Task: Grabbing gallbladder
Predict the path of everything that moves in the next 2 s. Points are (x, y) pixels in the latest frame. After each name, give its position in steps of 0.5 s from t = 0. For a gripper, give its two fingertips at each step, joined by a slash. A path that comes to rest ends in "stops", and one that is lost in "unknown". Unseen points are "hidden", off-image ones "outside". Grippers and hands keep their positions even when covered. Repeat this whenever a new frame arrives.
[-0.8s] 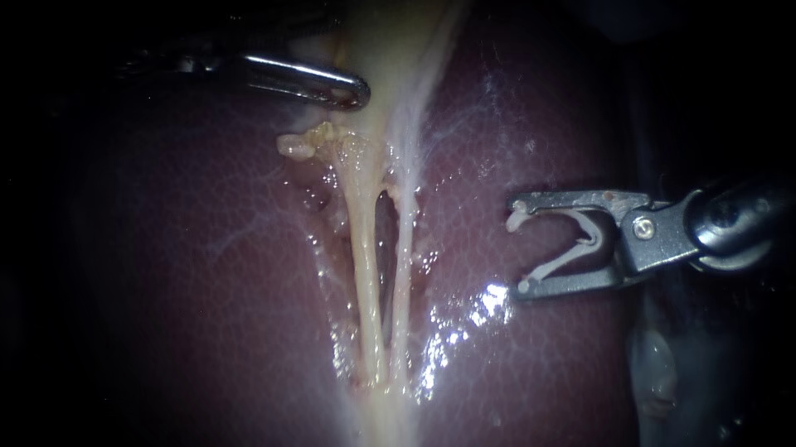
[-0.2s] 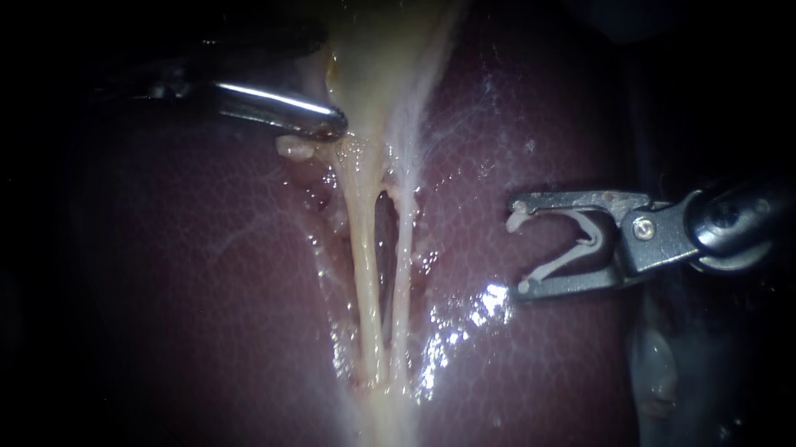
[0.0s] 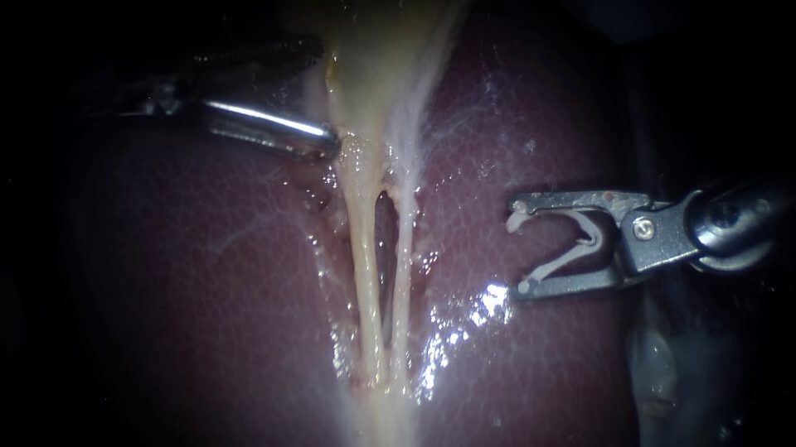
left gripper: (321, 47)/(338, 145) (330, 104)/(341, 204) (336, 110)/(350, 190) (323, 116)/(331, 164) (310, 121)/(313, 138)

